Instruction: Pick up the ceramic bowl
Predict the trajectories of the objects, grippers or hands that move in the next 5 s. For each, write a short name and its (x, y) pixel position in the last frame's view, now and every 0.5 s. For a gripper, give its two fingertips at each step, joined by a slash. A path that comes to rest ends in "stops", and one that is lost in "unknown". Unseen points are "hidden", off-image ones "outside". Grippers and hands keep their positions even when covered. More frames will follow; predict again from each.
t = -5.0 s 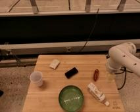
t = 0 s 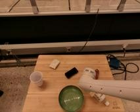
robot's right gripper: (91, 93)/(79, 82) (90, 92)/(78, 82) (87, 90)/(80, 83) (86, 88)/(80, 83) (87, 88)/(79, 82) (86, 87)/(78, 81) (85, 86)/(78, 81) (87, 87)/(76, 79) (84, 85)/(77, 80) (86, 85)/(75, 79) (84, 84)/(76, 79)

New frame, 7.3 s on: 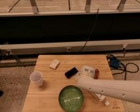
green ceramic bowl: (71, 99) (71, 99) (71, 99) (71, 99) (71, 99) (71, 99) (71, 99) (70, 94) (70, 91) (70, 90) (71, 89)
robot's right gripper: (84, 81)/(72, 75) (85, 81)/(71, 74) (87, 83)/(71, 79) (86, 87)/(70, 87) (85, 89)/(70, 90) (86, 90)/(72, 92) (82, 92)/(76, 92) (80, 90)/(79, 90) (80, 89)/(79, 89) (81, 86)/(80, 86) (81, 85)/(80, 85)

